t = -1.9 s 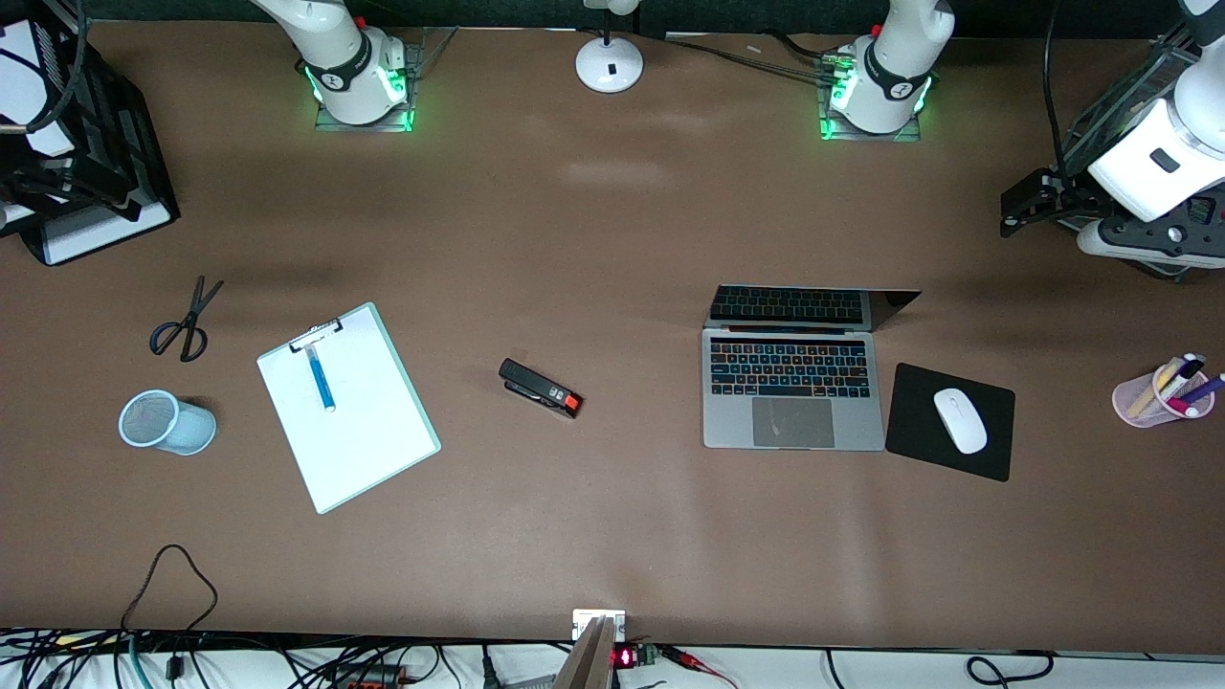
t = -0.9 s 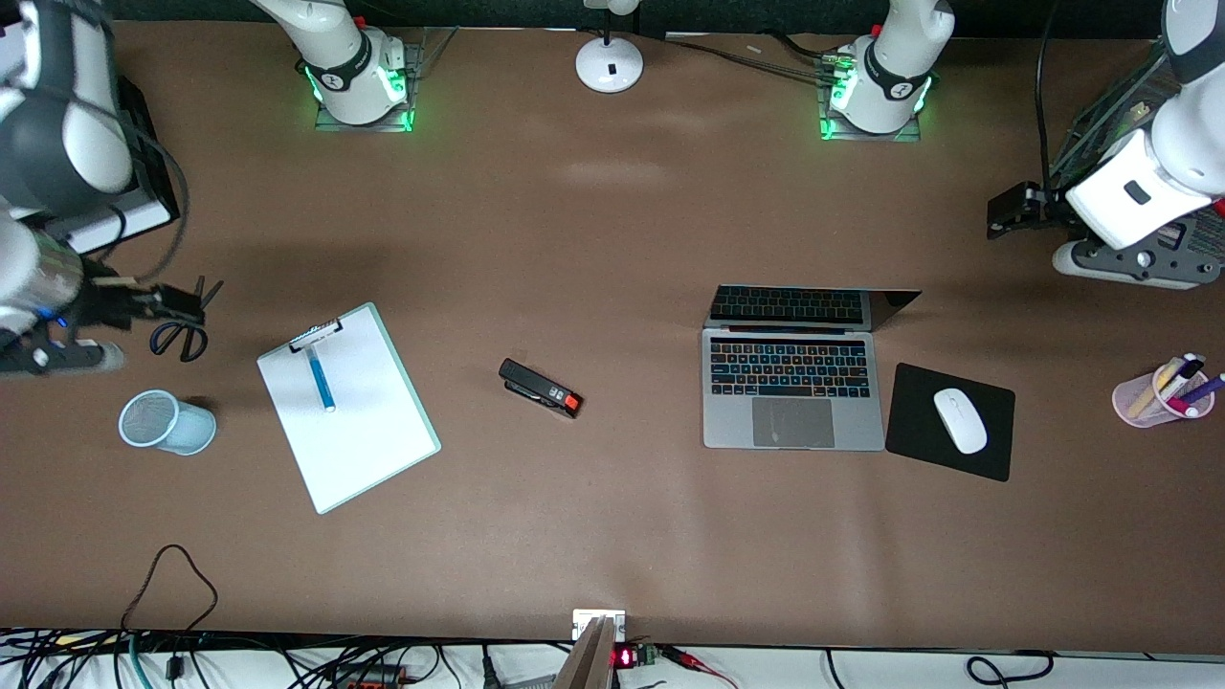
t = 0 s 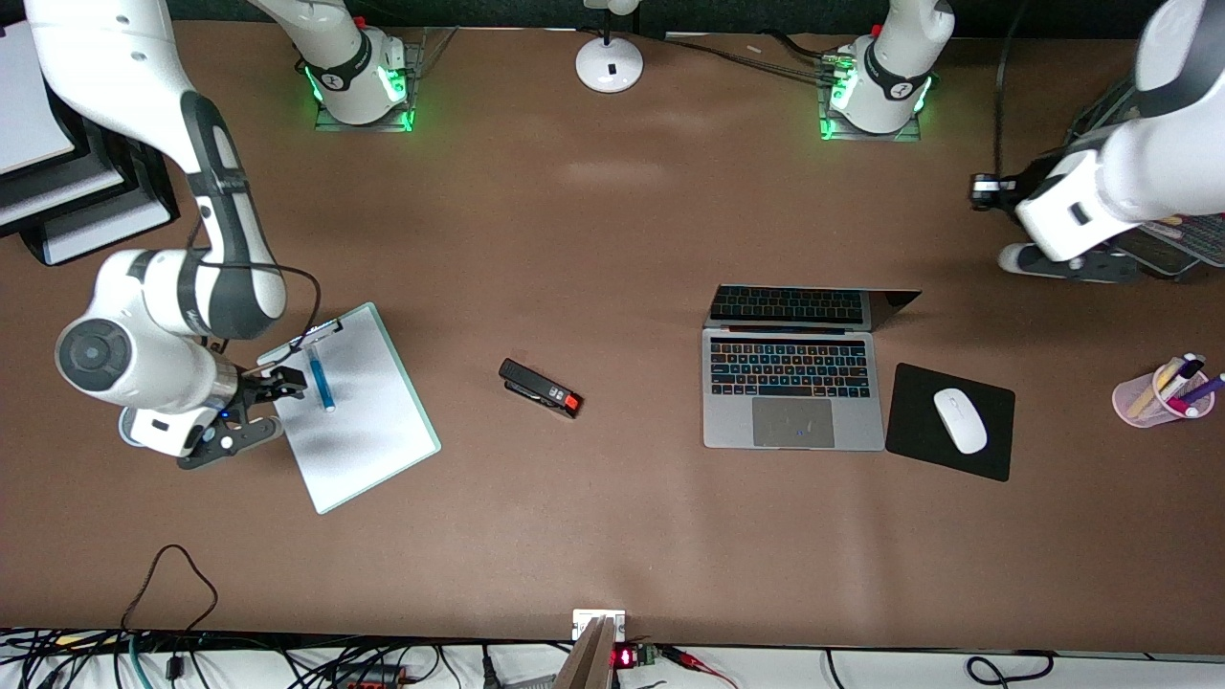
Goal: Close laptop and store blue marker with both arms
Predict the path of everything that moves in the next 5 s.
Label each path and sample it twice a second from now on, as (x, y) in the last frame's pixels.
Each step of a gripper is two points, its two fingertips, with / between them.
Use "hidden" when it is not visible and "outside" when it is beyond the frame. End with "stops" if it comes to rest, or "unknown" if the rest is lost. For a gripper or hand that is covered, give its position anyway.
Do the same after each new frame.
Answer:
robot's left gripper: (977, 203)/(979, 203) (852, 228)/(854, 228) (816, 274)/(816, 274) (812, 326)/(812, 326) (806, 371)/(806, 371) (796, 404)/(797, 405) (791, 423)/(792, 423) (788, 436)/(788, 436) (786, 436)/(787, 436) (807, 437)/(807, 437) (849, 394)/(851, 394)
robot's right gripper: (241, 417)/(296, 394) (277, 422)/(327, 399) (294, 422)/(333, 404) (305, 417)/(338, 401) (310, 413)/(336, 401) (314, 412)/(333, 403) (317, 412)/(332, 405) (313, 415)/(333, 406) (311, 414)/(330, 405) stops

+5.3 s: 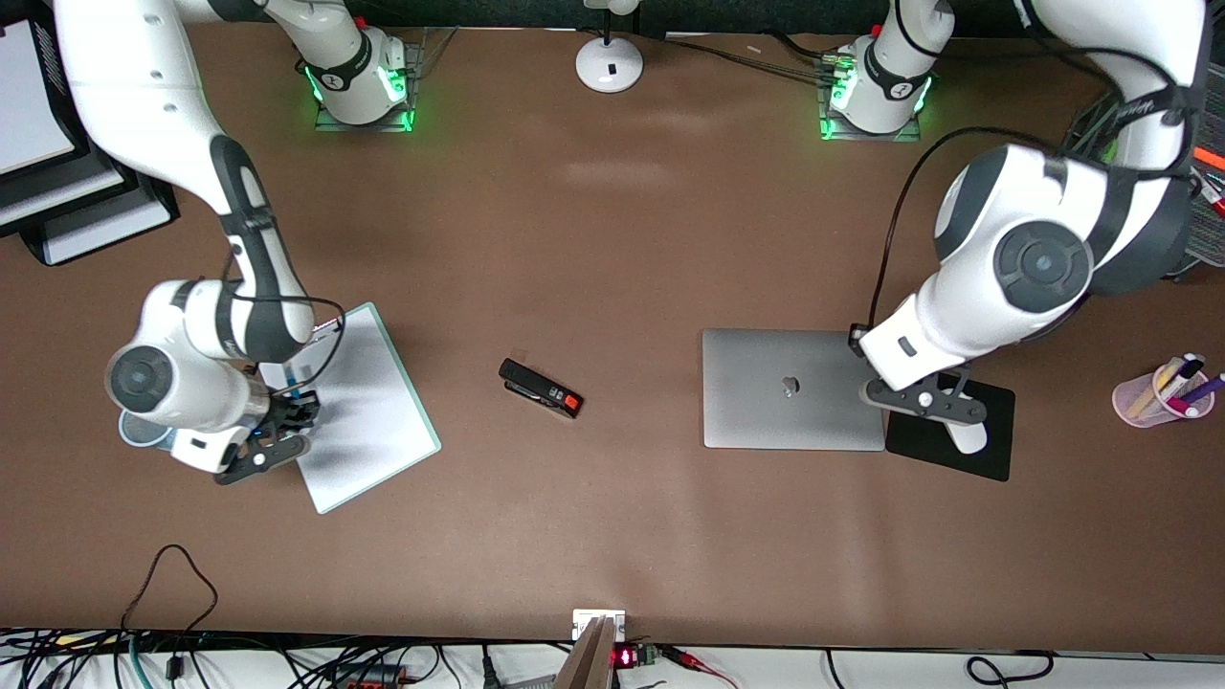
blue marker: (293, 381) (233, 400) (189, 420) (150, 416) (119, 407) (139, 402) (144, 406) (147, 408) (151, 408) (156, 408) (163, 413)
robot's left gripper: (868, 361)/(881, 364) (869, 332)/(928, 345) (895, 293)/(965, 309) (977, 266)/(1053, 280) (988, 244)/(1066, 251) (971, 240)/(1049, 250) stops
robot's right gripper: (299, 426)/(308, 422) (241, 430)/(252, 423) (193, 435)/(203, 425) (158, 433)/(166, 422) (123, 413)/(130, 402) (154, 405)/(158, 394) (157, 410)/(161, 399) (155, 415)/(159, 405) (164, 411)/(168, 401) stops

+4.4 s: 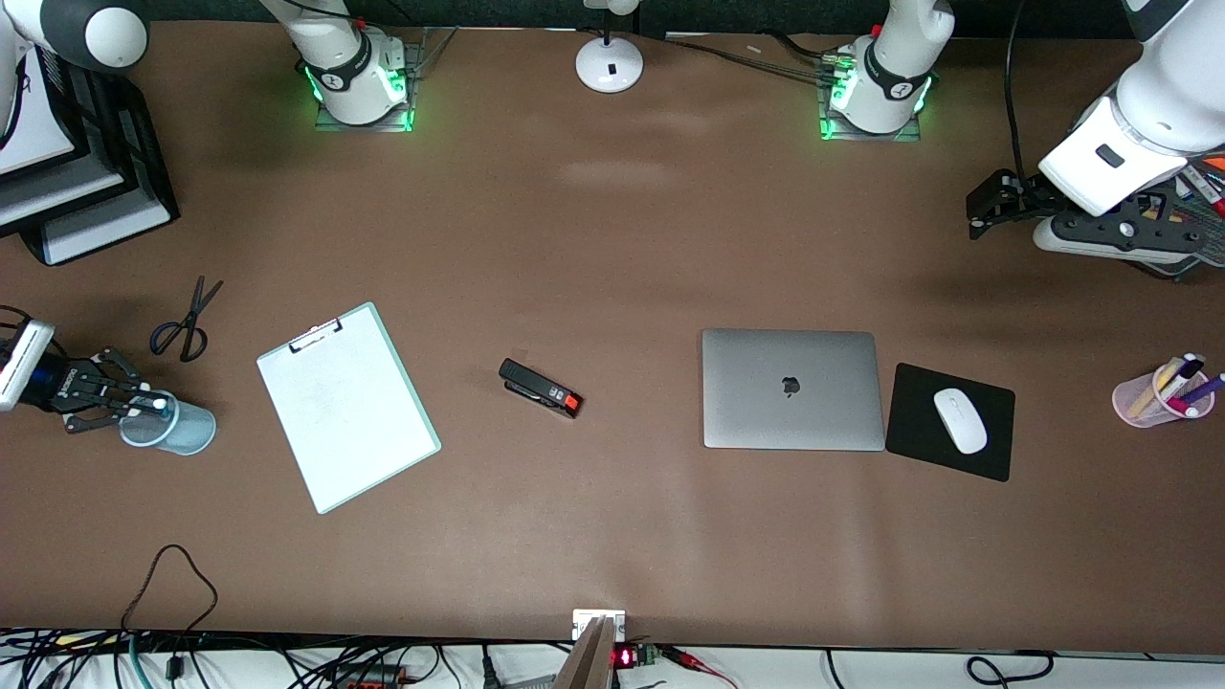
robot's right gripper: (166, 412)/(170, 402) (171, 417)/(176, 407) (150, 432)/(167, 395) (107, 411)/(126, 352) (87, 391)/(106, 323) (145, 365)/(175, 298) (209, 338)/(259, 294) (170, 303)/(241, 291) (17, 260)/(100, 266) (64, 267)/(141, 268) (72, 247)/(147, 249)

